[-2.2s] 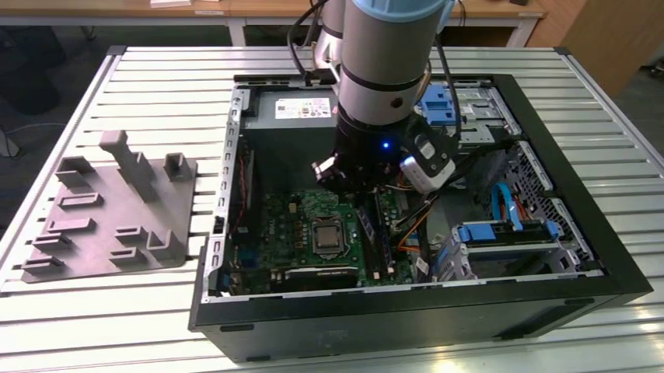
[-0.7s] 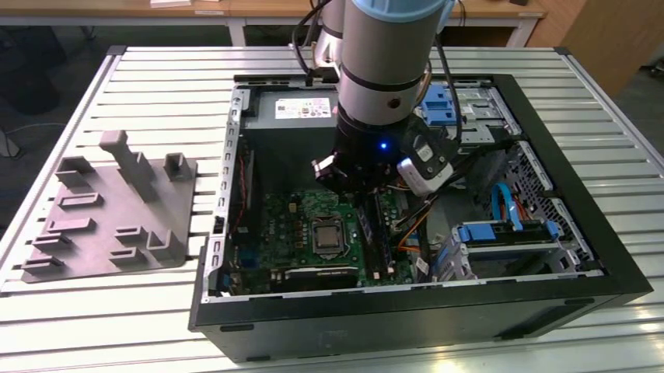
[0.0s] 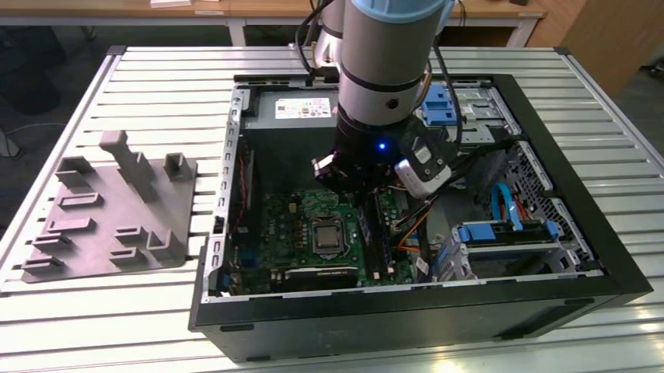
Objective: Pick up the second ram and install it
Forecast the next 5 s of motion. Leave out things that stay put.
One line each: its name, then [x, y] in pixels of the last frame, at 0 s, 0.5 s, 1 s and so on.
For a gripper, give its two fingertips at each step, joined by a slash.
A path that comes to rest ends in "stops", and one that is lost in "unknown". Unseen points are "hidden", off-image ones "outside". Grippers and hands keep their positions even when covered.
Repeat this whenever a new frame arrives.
RAM stick: [358, 200] [358, 200] [358, 201] [358, 202] [359, 203] [359, 205] [360, 208] [361, 211] [362, 215] [363, 217] [366, 220]
gripper: [362, 204]/[359, 204] [362, 204]/[360, 204] [362, 204]/[360, 204] [362, 204]/[360, 205] [363, 207]/[360, 208] [363, 210]/[360, 210] [364, 212]/[361, 212] [365, 215]/[362, 215] [366, 217]/[363, 218] [369, 219]/[366, 219] [369, 222]/[366, 222]

